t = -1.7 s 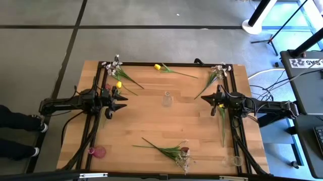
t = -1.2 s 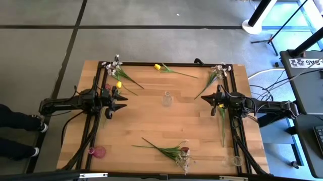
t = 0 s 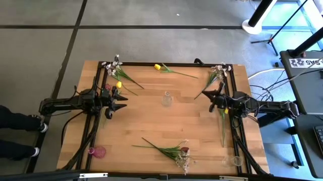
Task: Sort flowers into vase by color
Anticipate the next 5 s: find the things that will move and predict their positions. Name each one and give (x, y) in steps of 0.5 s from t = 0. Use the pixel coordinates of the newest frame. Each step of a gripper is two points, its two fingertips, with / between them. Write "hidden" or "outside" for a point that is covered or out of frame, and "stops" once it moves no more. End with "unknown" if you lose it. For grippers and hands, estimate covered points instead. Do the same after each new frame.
white flower bunch: (214, 77) (214, 77) (214, 77) (214, 77) (214, 77) (213, 76) (198, 66) (166, 68) (152, 68) (148, 69) (147, 70)
robot's left gripper: (128, 100)/(127, 105) (128, 100)/(127, 105) (128, 100)/(127, 105) (128, 100)/(127, 105) (125, 96)/(123, 101) (113, 92)/(107, 94) (121, 89)/(118, 93) (124, 90)/(122, 94) (131, 86)/(130, 92) (146, 79)/(145, 87) (156, 72)/(155, 80)
robot's right gripper: (202, 92)/(202, 92) (203, 88)/(203, 88) (200, 88)/(200, 88) (198, 78)/(201, 80) (207, 77)/(213, 80) (209, 80)/(213, 83) (197, 69)/(197, 69) (166, 75)/(167, 75) (158, 79)/(158, 79) (156, 80)/(156, 80) (155, 82)/(155, 82)

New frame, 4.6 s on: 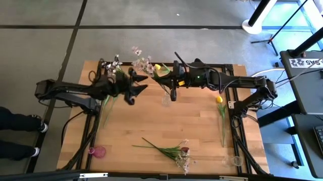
white flower bunch: (148, 69) (146, 70) (147, 70) (155, 69) (164, 68) (164, 71) (160, 67) (162, 69) (164, 78) (166, 87) (165, 88)
robot's left gripper: (148, 76)/(148, 84) (156, 72)/(156, 80) (156, 76)/(156, 76) (155, 72)/(155, 72) (167, 71)/(167, 71) (167, 75)/(167, 76) (165, 72)/(165, 72) (167, 74)/(167, 74) (169, 75)/(169, 76) (167, 85)/(168, 91) (147, 89)/(148, 95)
robot's right gripper: (156, 81)/(156, 80) (155, 82)/(155, 82) (156, 83)/(156, 80) (176, 83)/(178, 74) (184, 83)/(186, 75) (186, 90)/(188, 82) (186, 90)/(188, 82) (186, 90)/(188, 82) (186, 90)/(188, 82) (187, 93)/(189, 84) (193, 96)/(194, 88)

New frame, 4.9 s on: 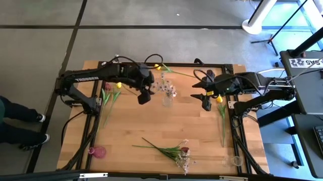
white flower bunch: (119, 72) (119, 72) (119, 72) (119, 72) (123, 70) (134, 77) (148, 89) (161, 101) (168, 91) (171, 82) (173, 81)
robot's left gripper: (152, 87)/(153, 94) (124, 81)/(130, 83) (117, 73)/(122, 71) (120, 76)/(124, 73) (123, 74)/(124, 73) (136, 67)/(136, 67) (141, 90)/(141, 90) (161, 102)/(162, 102) (171, 89)/(171, 89) (172, 80)/(172, 80) (170, 78)/(171, 78)
robot's right gripper: (191, 95)/(193, 87) (200, 99)/(201, 91) (204, 94)/(206, 86) (197, 82)/(200, 74) (193, 80)/(196, 73) (194, 82)/(195, 74) (191, 81)/(193, 73) (191, 78)/(193, 68) stops

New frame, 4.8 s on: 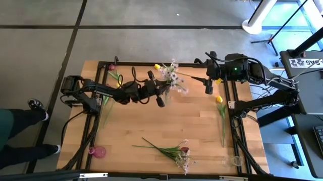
white flower bunch: (166, 84) (166, 82) (166, 80) (166, 78) (165, 77) (165, 77) (164, 78) (164, 79) (162, 81) stops
white flower bunch: (172, 81) (173, 81) (175, 80) (176, 80) (174, 76) (173, 75) (172, 78) (170, 79) (168, 84) stops
robot's left gripper: (172, 82)/(172, 82) (171, 80)/(171, 80) (174, 81)/(174, 81) (177, 80)/(177, 80) (174, 73)/(174, 74) (174, 78)/(174, 79) (173, 81)/(173, 81) (169, 81)/(171, 83) (164, 88)/(167, 90) (161, 91)/(166, 95) (154, 97)/(156, 104)
robot's right gripper: (191, 77)/(193, 68) (192, 77)/(193, 68) (191, 77)/(193, 68) (192, 77)/(193, 68) (192, 77)/(193, 68) (192, 78)/(193, 69) (192, 79)/(194, 70) (194, 82)/(196, 73) (196, 83)/(197, 75) (200, 87)/(200, 78) (197, 97)/(197, 89)

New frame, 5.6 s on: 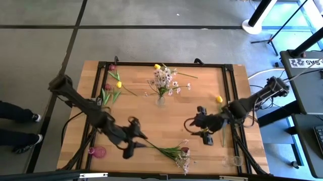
white flower bunch: (175, 154) (175, 154) (175, 154) (172, 154) (170, 141) (168, 120) (176, 98) (182, 76) (181, 68) (180, 69) (164, 67)
robot's left gripper: (148, 140)/(147, 146) (161, 152)/(160, 158) (170, 151)/(169, 157) (167, 153)/(166, 156) (168, 150)/(168, 150) (149, 125)/(149, 125) (168, 105)/(168, 106) (173, 84)/(173, 85) (169, 76)/(170, 82) (180, 83)/(180, 90) (180, 85)/(180, 86)
robot's right gripper: (191, 135)/(190, 126) (194, 143)/(193, 135) (193, 144)/(192, 136) (192, 143)/(192, 135) (192, 141)/(192, 133) (175, 137)/(175, 127) (166, 102)/(166, 93) (169, 81)/(169, 77) (174, 69)/(174, 68) (171, 77)/(171, 77) (167, 85)/(168, 81)

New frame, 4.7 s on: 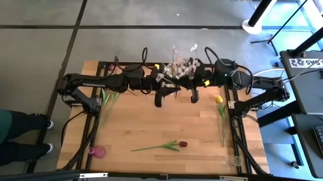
white flower bunch: (161, 82) (161, 82) (161, 82) (161, 82) (161, 82) (162, 82) (163, 82) (163, 82) (163, 81) (166, 78) (168, 75)
white flower bunch: (167, 85) (167, 85) (167, 85) (167, 85) (167, 85) (168, 83) (167, 83) (167, 82) (167, 82) (170, 79) (172, 76)
white flower bunch: (180, 70) (153, 65) (132, 62) (134, 66) (136, 70) (142, 71) (146, 73) (150, 75) (155, 77) (160, 77) (161, 73)
clear glass vase: (161, 100) (161, 100) (161, 100) (161, 100) (161, 100) (162, 100) (162, 101) (163, 101) (163, 100) (166, 95) (170, 91)
robot's left gripper: (180, 83)/(180, 89) (175, 87)/(175, 88) (134, 75)/(134, 75) (134, 81)/(134, 81) (147, 77)/(147, 78) (154, 80)/(154, 80) (154, 82)/(154, 82) (158, 84)/(158, 84) (160, 87)/(160, 87) (165, 88)/(165, 89) (166, 83)/(166, 83)
robot's right gripper: (170, 81)/(170, 80) (169, 88)/(170, 80) (187, 86)/(187, 73) (185, 80)/(188, 69) (185, 79)/(188, 69) (184, 83)/(187, 72) stops

